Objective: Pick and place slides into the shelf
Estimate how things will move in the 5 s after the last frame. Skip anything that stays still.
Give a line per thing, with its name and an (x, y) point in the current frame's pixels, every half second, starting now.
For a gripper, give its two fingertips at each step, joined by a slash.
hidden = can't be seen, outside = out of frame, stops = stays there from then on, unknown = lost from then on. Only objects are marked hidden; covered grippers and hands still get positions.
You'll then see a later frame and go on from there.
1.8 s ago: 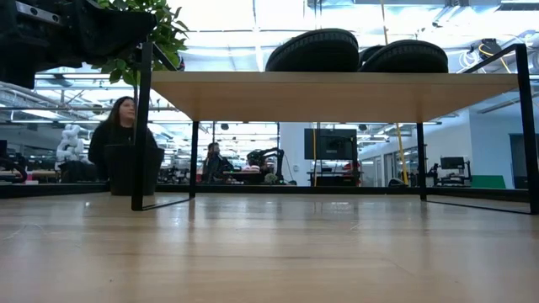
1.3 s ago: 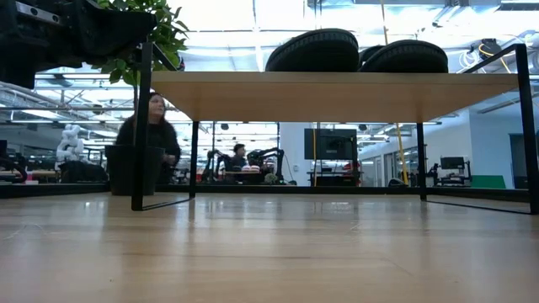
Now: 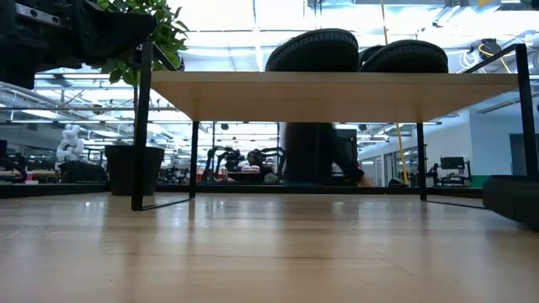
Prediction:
robot's left gripper: (166, 2)/(166, 2) (166, 7)/(166, 7) (169, 15)/(169, 14) (173, 19)/(173, 19) (173, 19)/(173, 19) (173, 19)/(173, 19) (173, 18)/(173, 18) (173, 18)/(173, 18) (171, 14)/(171, 14) stops

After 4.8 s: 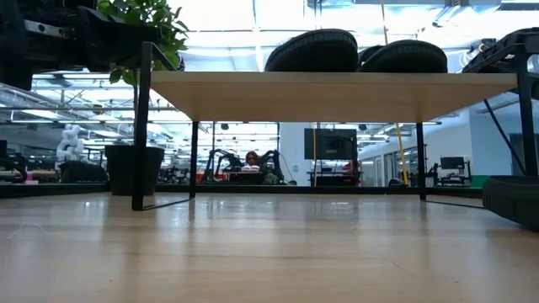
wooden shelf with black frame: (330, 114) (330, 114) (327, 114) (323, 115) stops
robot's left gripper: (170, 14)/(170, 14) (170, 15)/(170, 15) (170, 15)/(170, 15) (170, 15)/(170, 15) (170, 19)/(170, 19) (170, 20)/(170, 19) (170, 22)/(170, 22) (170, 25)/(170, 25) stops
robot's right gripper: outside outside outside outside outside outside (462, 2)/(462, 2) outside outside outside outside

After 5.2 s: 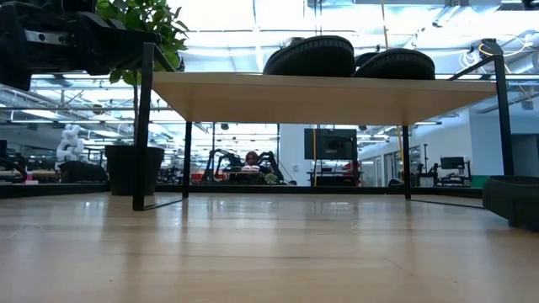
robot's right gripper: outside outside outside (466, 8)/(466, 8) (451, 37)/(451, 37) (450, 73)/(450, 73) (451, 90)/(451, 90) (469, 82)/(469, 82) (465, 78)/(465, 78) (479, 78)/(479, 78) (470, 92)/(470, 92)

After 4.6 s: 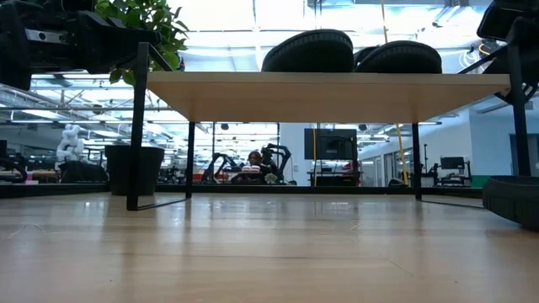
robot's left gripper: (171, 27)/(170, 27) (170, 27)/(170, 27) (171, 27)/(170, 27) (170, 27)/(170, 27) (170, 27)/(170, 27) (171, 29)/(171, 29) (172, 30)/(172, 30) (172, 28)/(172, 28) outside outside outside
robot's right gripper: (481, 79)/(481, 79) (465, 81)/(465, 81) outside outside (529, 10)/(529, 10) (509, 18)/(509, 18) (486, 9)/(486, 9) outside outside outside outside

